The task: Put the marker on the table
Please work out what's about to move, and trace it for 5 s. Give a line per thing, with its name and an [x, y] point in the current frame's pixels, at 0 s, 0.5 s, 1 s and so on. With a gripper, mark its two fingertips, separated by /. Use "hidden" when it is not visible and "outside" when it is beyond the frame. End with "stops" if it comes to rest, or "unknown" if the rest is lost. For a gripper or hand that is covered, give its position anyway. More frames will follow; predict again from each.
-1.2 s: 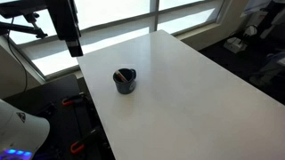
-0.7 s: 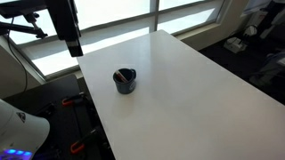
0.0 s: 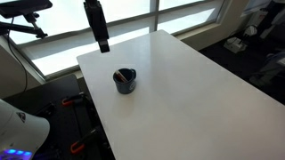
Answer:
gripper: [107, 50]/[101, 35] [119, 60]/[116, 44] [119, 61]/[117, 45] [123, 72]/[122, 56] [115, 78]/[116, 66] [116, 80]/[118, 67] [121, 77]/[123, 65] [121, 77]/[123, 64] [122, 80]/[123, 68] [121, 80]/[122, 73] [121, 78]/[122, 75]

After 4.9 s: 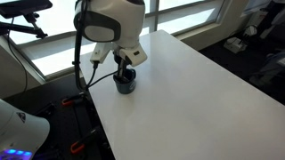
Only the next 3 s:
marker with orange cap: [125, 80] [118, 72] [126, 57] [139, 72] [153, 90] [148, 112] [137, 114]
gripper: [121, 78]/[122, 75] [116, 72]/[116, 69] [123, 55]/[123, 52] [145, 55]/[143, 53] [150, 86]/[149, 84] [143, 111]/[142, 108] [129, 115]/[128, 111]

